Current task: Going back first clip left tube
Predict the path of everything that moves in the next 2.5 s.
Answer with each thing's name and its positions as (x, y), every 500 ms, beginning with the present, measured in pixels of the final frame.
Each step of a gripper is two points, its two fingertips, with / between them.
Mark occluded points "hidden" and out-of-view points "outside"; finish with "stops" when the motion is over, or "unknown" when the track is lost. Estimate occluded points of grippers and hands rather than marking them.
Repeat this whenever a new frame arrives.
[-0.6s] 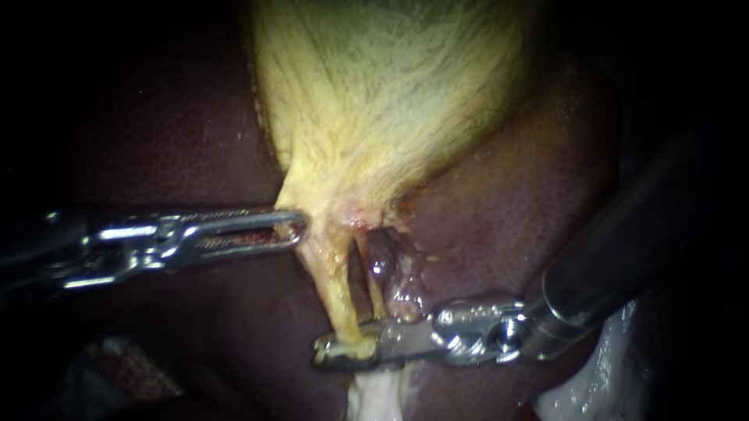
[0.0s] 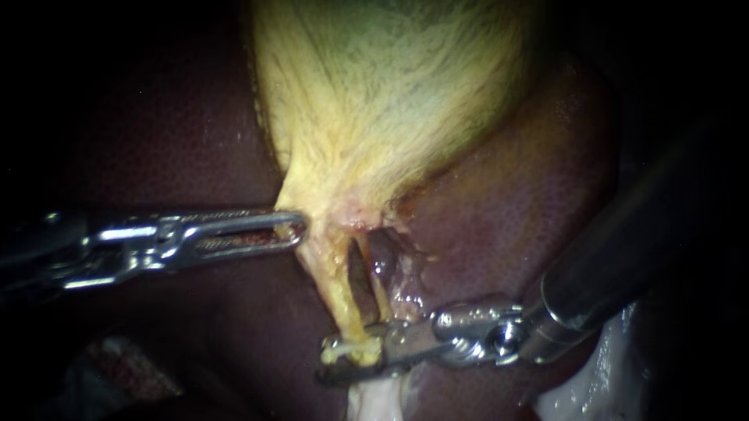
pale plastic surgical clip: (351, 351) (358, 337) (356, 330) stops
left gripper: (307, 221)/(302, 235) (306, 221)/(301, 235) (304, 221)/(300, 235) (302, 219)/(299, 233) (309, 216)/(305, 231) (330, 212)/(324, 227)
right gripper: (324, 341)/(320, 377) (348, 322)/(340, 382) (378, 303)/(374, 368) (439, 261)/(436, 334) (474, 221)/(472, 300) (480, 222)/(479, 304)

